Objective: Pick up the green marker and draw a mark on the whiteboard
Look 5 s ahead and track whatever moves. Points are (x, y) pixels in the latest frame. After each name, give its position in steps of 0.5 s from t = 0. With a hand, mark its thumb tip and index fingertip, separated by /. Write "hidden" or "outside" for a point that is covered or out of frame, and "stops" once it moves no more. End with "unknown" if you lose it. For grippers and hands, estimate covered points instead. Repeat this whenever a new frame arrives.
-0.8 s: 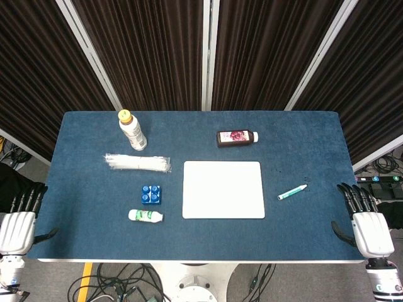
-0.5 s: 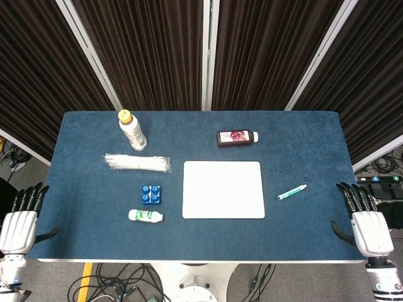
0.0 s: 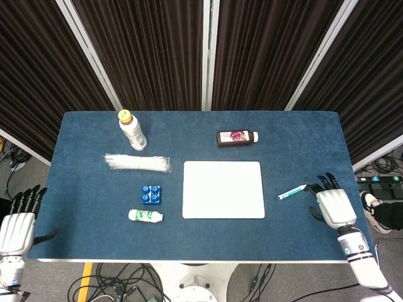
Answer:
green marker: (292, 193) (292, 193) (292, 193) (289, 193) (243, 191) (206, 190) (207, 190) (217, 187) (206, 185) (216, 198) (245, 195)
left robot hand: (57, 230)/(47, 187) (55, 232)/(45, 189) (55, 232)/(45, 189) (55, 233)/(43, 191) (53, 235)/(40, 192) (52, 237)/(38, 194) (52, 236)/(38, 194) (53, 236)/(40, 193) (52, 236)/(38, 193) (53, 235)/(40, 193) (55, 235)/(43, 192)
right robot hand: (310, 207)/(306, 186) (289, 197)/(284, 182) (287, 196)/(282, 184) (285, 195)/(280, 184) (241, 193)/(238, 185) (206, 191)/(204, 185) (207, 190)/(205, 184) (217, 187)/(215, 181) (206, 185)/(204, 179) (215, 200)/(212, 193) (243, 198)/(240, 191)

